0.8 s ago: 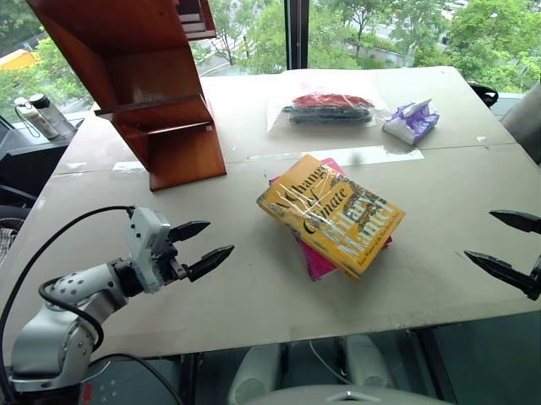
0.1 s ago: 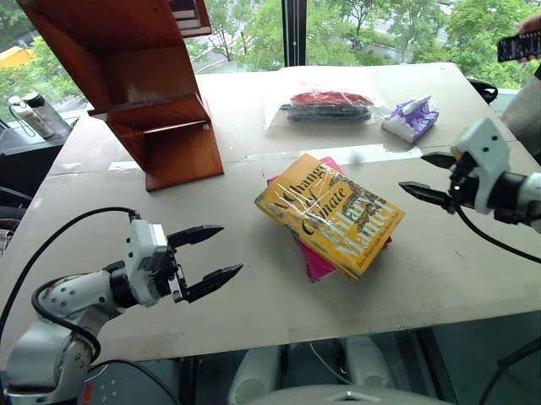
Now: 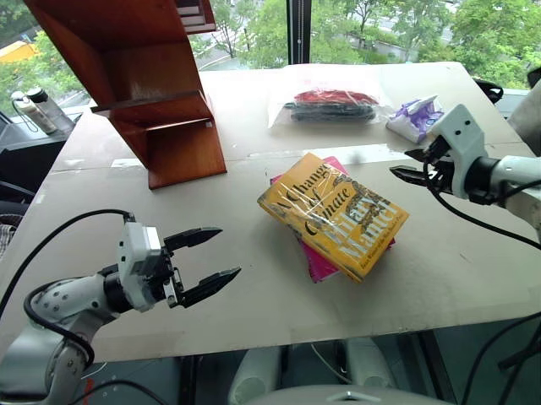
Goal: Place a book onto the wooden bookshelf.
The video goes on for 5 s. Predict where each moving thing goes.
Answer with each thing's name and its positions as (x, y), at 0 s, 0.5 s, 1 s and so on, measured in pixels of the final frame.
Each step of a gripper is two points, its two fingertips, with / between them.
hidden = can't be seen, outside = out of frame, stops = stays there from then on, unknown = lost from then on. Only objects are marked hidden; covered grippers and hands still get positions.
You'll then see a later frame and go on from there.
yellow book: (331, 213) (329, 217) (322, 223) (318, 226) (320, 226) (307, 202) (282, 162) (251, 46) (186, 20) (156, 46) (158, 73)
left gripper: (241, 268)/(222, 230) (243, 279)/(222, 241) (246, 280)/(223, 247) (253, 260)/(241, 249) (286, 227)/(279, 236) (292, 195)/(286, 207) (271, 165)/(267, 174) (249, 57)/(243, 65) (182, 18)/(179, 34) (150, 34)/(150, 56) (151, 57)/(154, 81)
right gripper: (389, 169)/(404, 153) (369, 190)/(376, 181) (355, 199)/(360, 194) (388, 230)/(399, 199) (417, 264)/(435, 215) (412, 267)/(433, 216) (399, 255)/(420, 206) (410, 192)/(436, 142) (413, 150)/(443, 101) (407, 145)/(437, 97) (404, 150)/(433, 101)

